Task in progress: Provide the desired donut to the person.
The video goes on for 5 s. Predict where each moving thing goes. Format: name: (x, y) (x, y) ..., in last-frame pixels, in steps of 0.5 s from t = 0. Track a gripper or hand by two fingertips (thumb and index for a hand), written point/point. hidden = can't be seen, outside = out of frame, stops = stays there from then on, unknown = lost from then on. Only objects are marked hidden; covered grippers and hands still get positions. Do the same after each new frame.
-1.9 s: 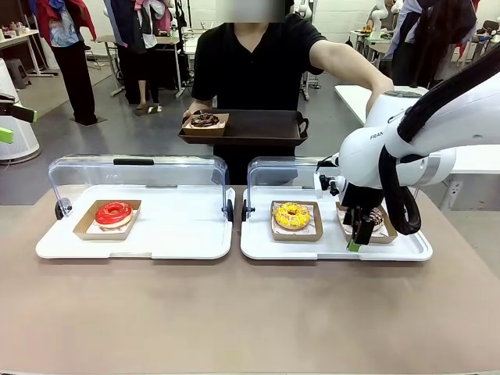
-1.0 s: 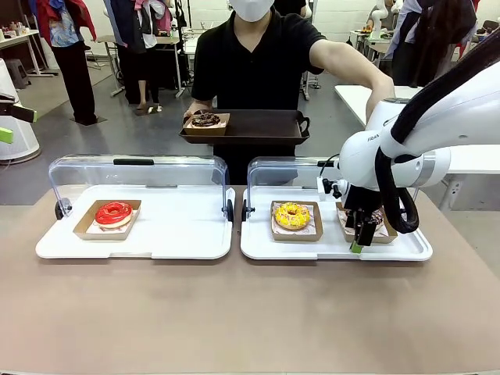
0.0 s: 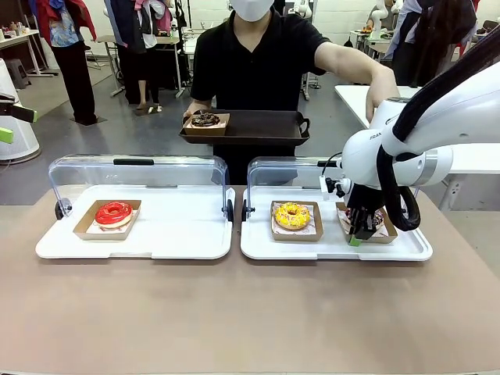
sprinkled chocolate donut in paper box: (366, 221) (368, 223) (367, 221) (392, 195) (404, 150) (402, 138) (402, 133) (402, 132) (402, 130) (363, 66) (274, 104)
chocolate glazed donut in paper box: (206, 123) (206, 123) (207, 124) (208, 122) (206, 120) (203, 120) (197, 127) (187, 141) stops
dark serving tray with handles: (245, 128) (245, 127) (247, 129) (247, 127) (246, 126) (245, 124) (242, 131) (239, 144) stops
hand on the left: (184, 116)/(191, 125) (184, 116)/(191, 125) (184, 116)/(191, 126) (184, 114)/(189, 124) (183, 112)/(187, 122) (183, 108)/(178, 125) (177, 113)/(167, 129) (165, 122)/(155, 135) stops
hand on the right: (370, 120)/(386, 125) (330, 120)/(339, 130) (305, 116)/(309, 130) (303, 116)/(308, 130) (301, 115)/(306, 130) (301, 113)/(307, 129) (304, 118)/(310, 136) (307, 127)/(315, 148) stops
robot's right gripper: (352, 239)/(353, 246) (352, 242)/(352, 243) (356, 235)/(356, 235) (378, 220)/(378, 220) (384, 155)/(384, 156) (382, 141)/(382, 142) (383, 138)/(383, 139) (383, 138)/(383, 139) (382, 136)/(383, 136) (333, 70)/(333, 70) (243, 111)/(243, 111)

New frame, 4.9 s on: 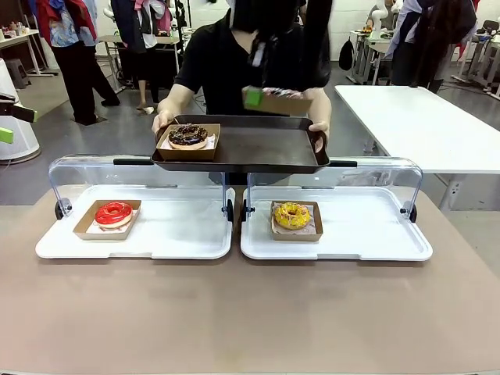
sprinkled chocolate donut in paper box: (277, 101) (260, 119) (259, 119) (260, 127) (262, 136) (263, 139) (261, 140) (259, 141) (258, 139) (261, 132) (280, 116)
chocolate glazed donut in paper box: (188, 141) (187, 138) (186, 137) (185, 137) (185, 137) (185, 136) (183, 137) (181, 138) (181, 136) (186, 129) (213, 113)
dark serving tray with handles: (241, 145) (239, 142) (237, 141) (236, 141) (236, 141) (235, 140) (234, 140) (232, 141) (231, 139) (234, 133) (256, 119)
hand on the left: (166, 123)/(155, 135) (165, 120)/(154, 133) (163, 120)/(153, 132) (162, 120)/(152, 132) (162, 120)/(152, 132) (162, 119)/(152, 132) (160, 119)/(150, 132) (158, 121)/(148, 133) (158, 119)/(148, 132) (164, 113)/(154, 127) (191, 102)/(185, 117)
hand on the right: (310, 128)/(317, 149) (310, 127)/(316, 148) (310, 125)/(314, 147) (309, 125)/(314, 147) (308, 126)/(313, 147) (307, 125)/(312, 146) (305, 125)/(310, 146) (303, 125)/(307, 147) (301, 123)/(306, 145) (301, 118)/(306, 138) (313, 108)/(319, 124)
robot's right gripper: (253, 103)/(253, 103) (237, 121)/(236, 121) (236, 120)/(236, 120) (236, 131)/(235, 132) (242, 143)/(242, 144) (246, 141)/(241, 153) (247, 134)/(240, 151) (247, 131)/(240, 151) (262, 117)/(257, 138) (374, 116)/(373, 140) (383, 137)/(381, 161)

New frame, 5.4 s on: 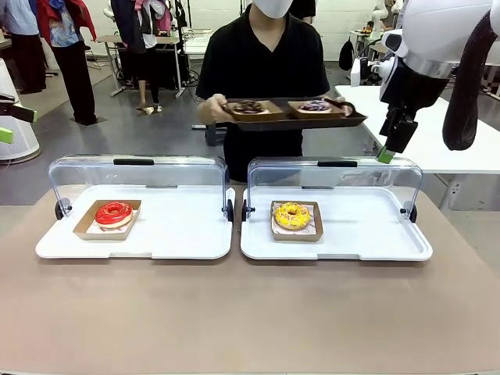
sprinkled chocolate donut in paper box: (315, 109) (349, 100) (355, 95) (380, 98) (405, 108) (421, 120) (424, 124) stops
chocolate glazed donut in paper box: (253, 110) (319, 110) (354, 111) (388, 115) (418, 125) (438, 138) (441, 141) stops
dark serving tray with handles: (289, 114) (329, 108) (349, 105) (377, 108) (405, 118) (423, 131) (426, 134) stops
hand on the left: (226, 104)/(233, 120) (297, 109)/(307, 122) (341, 113)/(349, 122) (380, 118)/(385, 126) (413, 128)/(417, 135) (434, 142)/(438, 150) (438, 145)/(443, 153) stops
hand on the right: (337, 100)/(347, 113) (336, 90)/(350, 94) (321, 89)/(337, 89) (340, 90)/(355, 89) (372, 99)/(383, 100) (389, 110)/(400, 113) stops
robot's right gripper: (385, 137)/(382, 161) (385, 137)/(382, 161) (385, 134)/(382, 156) (417, 123)/(422, 137) (466, 138)/(479, 149) (476, 125)/(490, 134) stops

